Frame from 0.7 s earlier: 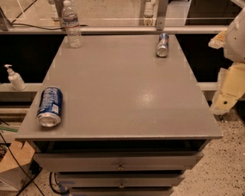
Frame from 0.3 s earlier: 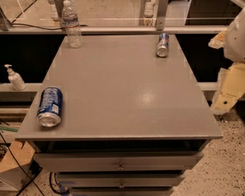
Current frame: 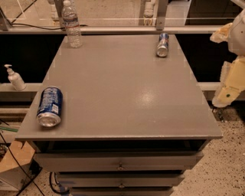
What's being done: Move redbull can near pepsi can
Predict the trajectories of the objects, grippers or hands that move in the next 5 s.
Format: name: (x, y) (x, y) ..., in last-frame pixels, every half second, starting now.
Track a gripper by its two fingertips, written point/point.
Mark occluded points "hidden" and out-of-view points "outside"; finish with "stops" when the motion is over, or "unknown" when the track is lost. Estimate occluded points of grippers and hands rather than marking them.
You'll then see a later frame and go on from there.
robot gripper with yellow fingers: (217, 105)/(212, 39) (208, 87)/(205, 28) (200, 79)/(200, 23) (190, 73)/(197, 20) (176, 62)/(193, 16) (168, 57)/(190, 19) (163, 57)/(186, 23) (156, 56)/(182, 29) (152, 53)/(177, 37) (150, 51)/(173, 40) (147, 51)/(170, 40)

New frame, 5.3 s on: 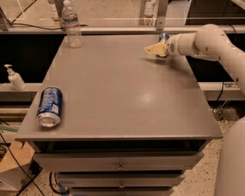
blue and silver Red Bull can: (163, 45) (156, 44) (150, 40) (145, 33) (137, 30) (129, 32) (118, 43) (105, 61) (95, 77) (94, 87) (93, 95)
robot gripper with yellow fingers: (145, 51)/(168, 40) (148, 49)/(161, 41) (149, 47)/(158, 40) (145, 41)/(153, 32) (139, 39)/(147, 27) (132, 41)/(140, 27) (123, 52)/(130, 36) (110, 71)/(114, 53) (101, 86)/(105, 68) (100, 96)/(104, 78) (99, 103)/(103, 87)

